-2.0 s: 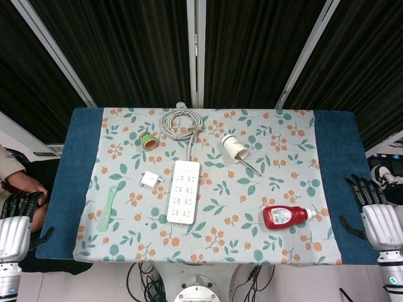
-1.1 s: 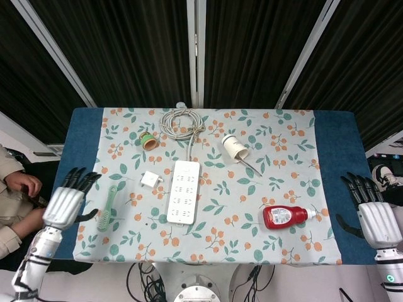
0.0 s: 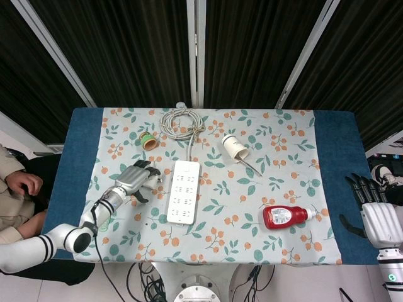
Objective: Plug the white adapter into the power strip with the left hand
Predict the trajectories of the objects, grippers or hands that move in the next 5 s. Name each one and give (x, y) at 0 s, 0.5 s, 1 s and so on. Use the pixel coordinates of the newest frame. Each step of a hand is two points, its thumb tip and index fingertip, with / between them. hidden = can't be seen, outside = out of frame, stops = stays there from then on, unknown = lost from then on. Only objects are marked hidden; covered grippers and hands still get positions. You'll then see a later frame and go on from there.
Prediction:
white adapter: (150, 181) (139, 193) (139, 193) (139, 191) (141, 188) (141, 186) (140, 186) (141, 186) (139, 187) (133, 190) (132, 195)
left robot hand: (148, 201)/(160, 174) (140, 213)/(149, 185) (136, 213)/(143, 183) (137, 216)/(144, 186) (141, 210)/(148, 181) (140, 202)/(145, 176) (140, 196)/(142, 176) (141, 194)/(141, 179) (136, 192)/(137, 180) (128, 195)/(133, 181) (128, 200)/(137, 182)
human hand on the left: (24, 194)/(32, 193) (34, 189)/(43, 191) (30, 190)/(37, 192) (28, 194)/(36, 195) (28, 194)/(36, 195) (29, 193)/(37, 194) (31, 192)/(39, 193) (33, 192)/(43, 195) (33, 194)/(45, 199) stops

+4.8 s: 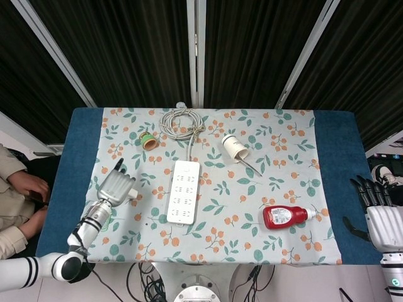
white adapter: (130, 193) (133, 197) (135, 199) (135, 199) (135, 200) (135, 200) (135, 200) (137, 200) (144, 191) (161, 180) (175, 181)
left robot hand: (127, 198)/(134, 181) (130, 203)/(141, 184) (132, 205)/(146, 185) (133, 205)/(148, 185) (135, 206)/(148, 189) (133, 207)/(144, 191) (131, 208)/(142, 192) (135, 207)/(144, 192) (145, 197)/(149, 185) (164, 187)/(164, 175) (179, 187)/(179, 175)
right robot hand: (344, 217)/(350, 179) (345, 217)/(351, 179) (345, 217)/(352, 179) (347, 216)/(354, 178) (350, 214)/(358, 176) (350, 215)/(358, 177) (349, 215)/(357, 177) (349, 216)/(357, 178) (349, 216)/(358, 177) (352, 215)/(361, 177) (353, 215)/(362, 176)
human hand on the left: (31, 195)/(45, 200) (31, 195)/(45, 200) (31, 194)/(45, 199) (31, 194)/(44, 199) (31, 195)/(44, 199) (31, 195)/(44, 200) (31, 195)/(44, 199) (32, 194)/(43, 197) (31, 193)/(42, 196) (32, 190)/(40, 192) (32, 190)/(38, 191)

